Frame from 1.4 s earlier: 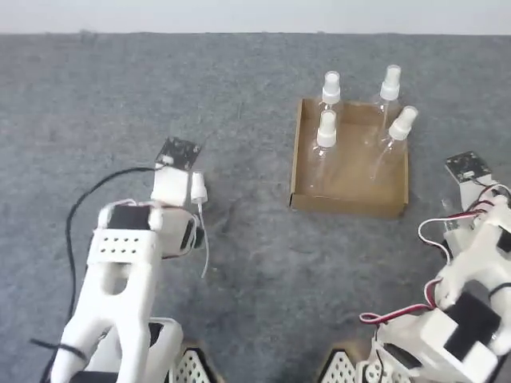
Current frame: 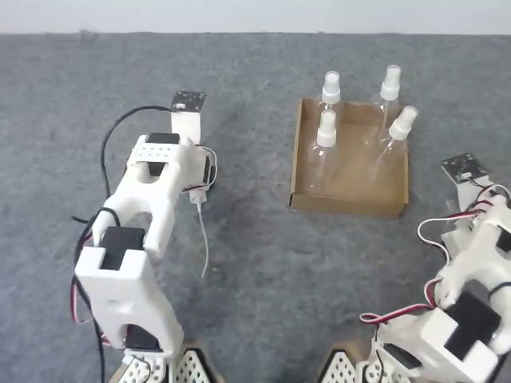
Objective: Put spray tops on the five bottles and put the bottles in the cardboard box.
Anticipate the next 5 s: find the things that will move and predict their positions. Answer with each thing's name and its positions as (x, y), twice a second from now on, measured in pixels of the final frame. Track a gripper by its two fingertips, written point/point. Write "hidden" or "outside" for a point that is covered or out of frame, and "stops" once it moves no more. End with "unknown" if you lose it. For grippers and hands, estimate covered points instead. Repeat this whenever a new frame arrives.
white spray top with dip tube: (200, 207) (191, 210) (182, 213) (179, 210) (172, 184) (153, 143) (153, 124) (175, 124) (170, 122) (169, 130) (191, 153)
clear plastic bottle: (457, 235) hidden hidden hidden hidden hidden (248, 228) (244, 227) stops
left gripper: (187, 188)/(210, 188) (181, 190)/(201, 191) (175, 193)/(191, 194) (172, 187)/(187, 189) (160, 155)/(181, 155) (130, 108)/(159, 101) (123, 87)/(153, 78) (150, 83)/(178, 75) (143, 81)/(172, 74) (143, 89)/(172, 84) (175, 113)/(198, 111)
right gripper: (444, 251)/(478, 241) (442, 242)/(473, 234) (441, 233)/(468, 227) (442, 221)/(468, 216) (406, 206)/(434, 195) (300, 215)/(328, 194) (224, 239)/(249, 207) (219, 235)/(244, 199) (217, 237)/(241, 202) (215, 236)/(241, 200) (213, 234)/(239, 195)

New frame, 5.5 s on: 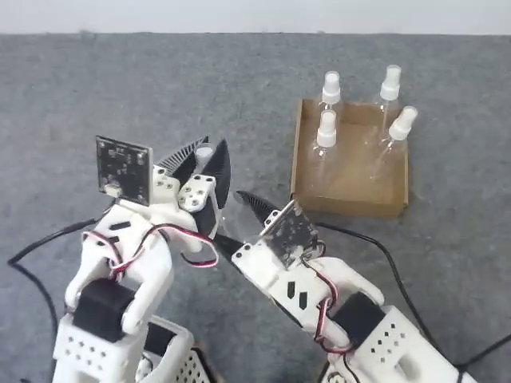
white spray top with dip tube: (214, 176) (224, 190) (227, 121) (238, 131) (311, 164) (381, 160) hidden hidden hidden hidden hidden
clear plastic bottle: (244, 223) (244, 219) (239, 165) (241, 162) (303, 174) (370, 168) hidden hidden hidden hidden hidden
left gripper: (207, 136)/(224, 139) (172, 136)/(218, 141) (165, 187)/(206, 192) (197, 188)/(250, 214) (203, 187)/(256, 213) (202, 189)/(255, 211) (198, 190)/(251, 210) (196, 191)/(247, 210) stops
right gripper: (210, 232)/(236, 191) (213, 221)/(244, 188) (212, 161)/(250, 136) (213, 162)/(252, 140) (274, 174)/(315, 157) (346, 163)/(386, 155) (346, 162)/(383, 157) (345, 163)/(381, 159) (344, 170)/(380, 166) (344, 174)/(388, 169) (344, 174)/(390, 169)

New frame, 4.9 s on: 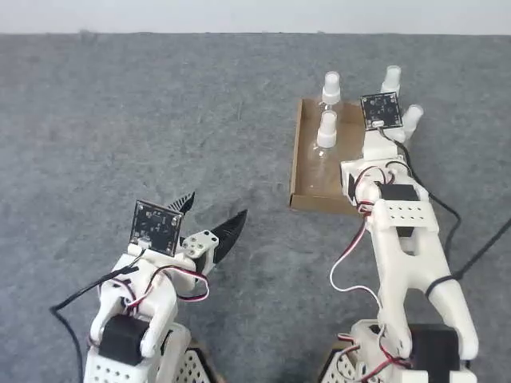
left gripper: (195, 191)/(247, 209) (195, 191)/(247, 209) (195, 191)/(247, 209) (195, 191)/(247, 209) (193, 191)/(246, 209) (170, 196)/(221, 206) (145, 210)/(179, 211) (144, 231)/(154, 231) (147, 242)/(158, 243) stops
right gripper: (344, 174)/(390, 169) (345, 174)/(392, 168) (348, 169)/(396, 163) (355, 155)/(401, 152) (363, 165)/(406, 161) (360, 203)/(392, 197) (352, 238)/(371, 232) (349, 255)/(360, 251) (348, 262)/(359, 258) stops

